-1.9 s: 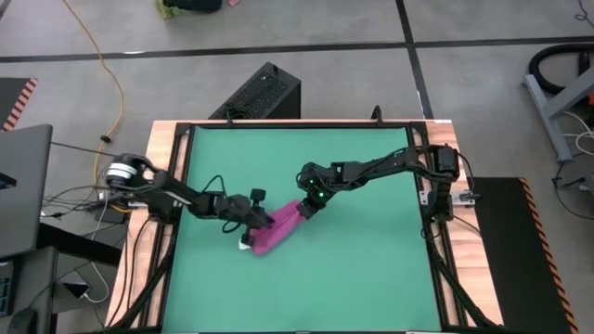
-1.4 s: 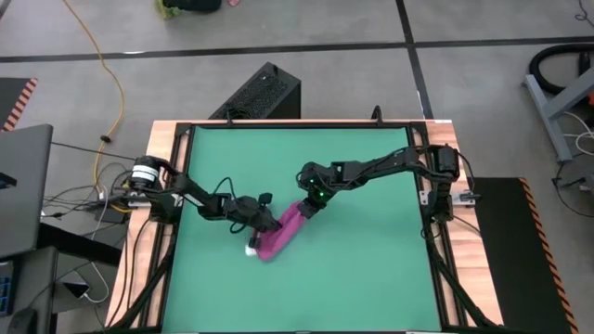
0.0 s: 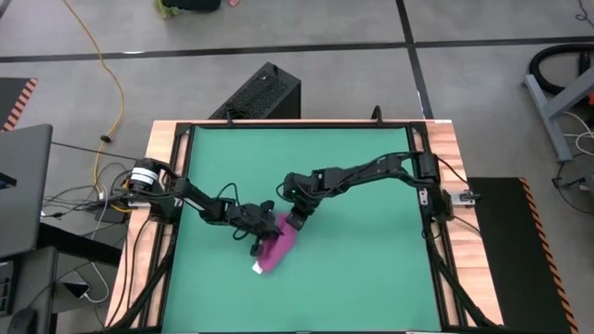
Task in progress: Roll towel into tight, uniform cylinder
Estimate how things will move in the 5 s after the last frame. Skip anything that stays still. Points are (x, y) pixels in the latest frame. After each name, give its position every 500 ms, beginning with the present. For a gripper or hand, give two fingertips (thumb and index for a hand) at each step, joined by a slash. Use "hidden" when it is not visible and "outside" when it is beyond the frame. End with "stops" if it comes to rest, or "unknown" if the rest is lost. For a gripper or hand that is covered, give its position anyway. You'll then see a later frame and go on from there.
robot's left gripper: (279, 238)/(279, 238) (274, 226)/(274, 226) (281, 220)/(281, 220) (288, 224)/(288, 224) (292, 230)/(292, 230) (281, 221)/(281, 221) (266, 249)/(266, 249) stops
robot's right gripper: (291, 220)/(291, 220) (296, 224)/(296, 224) (297, 228)/(297, 228) (300, 231)/(300, 231) (300, 224)/(300, 224) (301, 223)/(301, 222) (301, 224)/(301, 223) (302, 225)/(303, 224) (302, 226)/(304, 222) (302, 224)/(305, 219) (288, 226)/(290, 219)

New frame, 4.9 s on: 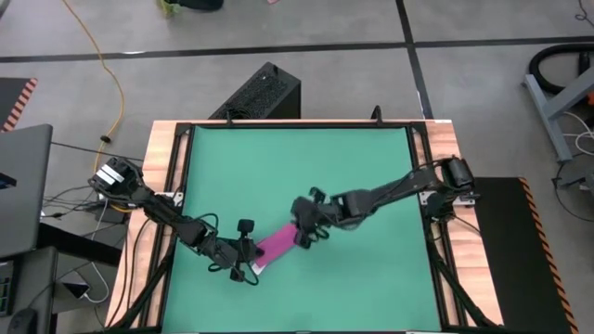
magenta towel: (276, 245) (278, 243) (278, 243) (278, 242) (278, 241) (279, 237) (280, 239) (280, 240) (281, 241) (285, 238) (287, 229)
robot's left gripper: (265, 253)/(265, 253) (265, 253)/(265, 253) (264, 253)/(264, 253) (263, 255)/(263, 255) (275, 265)/(275, 265) (263, 254)/(263, 254) (259, 244)/(259, 244) (268, 249)/(268, 249) (265, 253)/(265, 253) (264, 250)/(264, 250) (263, 235)/(263, 235)
robot's right gripper: (293, 219)/(296, 212) (290, 229)/(291, 224) (286, 231)/(287, 228) (292, 229)/(292, 227) (292, 229)/(293, 228) (296, 232)/(297, 231) (297, 233)/(298, 232) (297, 232)/(298, 231) (298, 233)/(299, 232) (298, 227)/(299, 226) (293, 227)/(293, 226)

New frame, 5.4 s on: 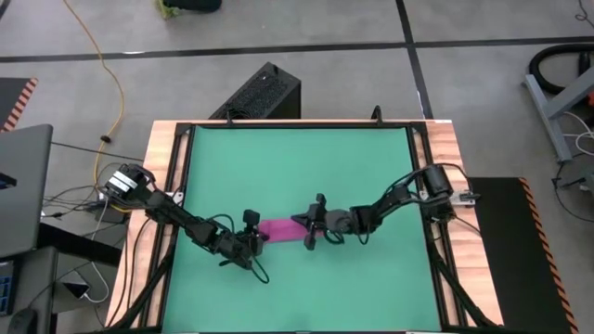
robot's left gripper: (263, 235)/(263, 235) (266, 230)/(266, 230) (262, 220)/(262, 220) (269, 223)/(269, 223) (267, 228)/(267, 228) (269, 233)/(269, 233) (262, 227)/(262, 227) (269, 236)/(269, 236) (269, 235)/(269, 235) (241, 213)/(241, 213) (214, 188)/(214, 188)
robot's right gripper: (291, 219)/(291, 218) (294, 225)/(294, 224) (294, 226)/(295, 225) (294, 228)/(295, 227) (295, 228)/(295, 227) (291, 227)/(291, 226) (295, 231)/(295, 230) (308, 234)/(308, 233) (304, 233)/(304, 231) (314, 219)/(314, 218) (367, 196)/(367, 195)

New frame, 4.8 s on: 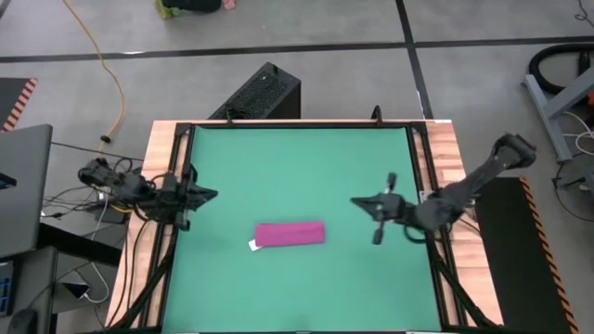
robot's left gripper: (219, 194)/(219, 194) (215, 184)/(215, 184) (213, 196)/(213, 196) (205, 178)/(205, 178) (225, 194)/(225, 194) (229, 207)/(229, 207) (227, 215)/(227, 215) (231, 208)/(231, 208) (233, 201)/(233, 201) stops
robot's right gripper: (347, 203)/(347, 201) (375, 207)/(375, 207) (369, 202)/(369, 201) (405, 166)/(405, 165) (384, 182)/(385, 181) (375, 203)/(375, 202) (374, 204)/(374, 203) (370, 190)/(371, 189) stops

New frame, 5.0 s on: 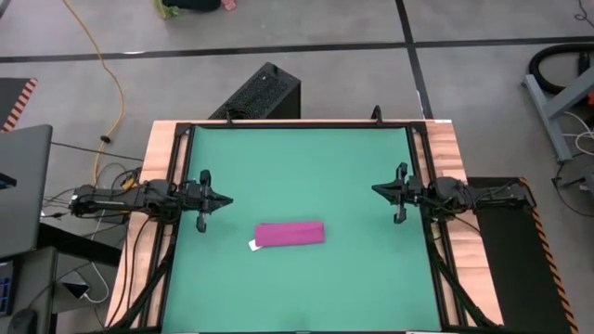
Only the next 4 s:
hand on the left: outside outside outside (7, 330)/(23, 322) (3, 324)/(24, 315) (1, 327)/(17, 315) (1, 330)/(12, 316) stops

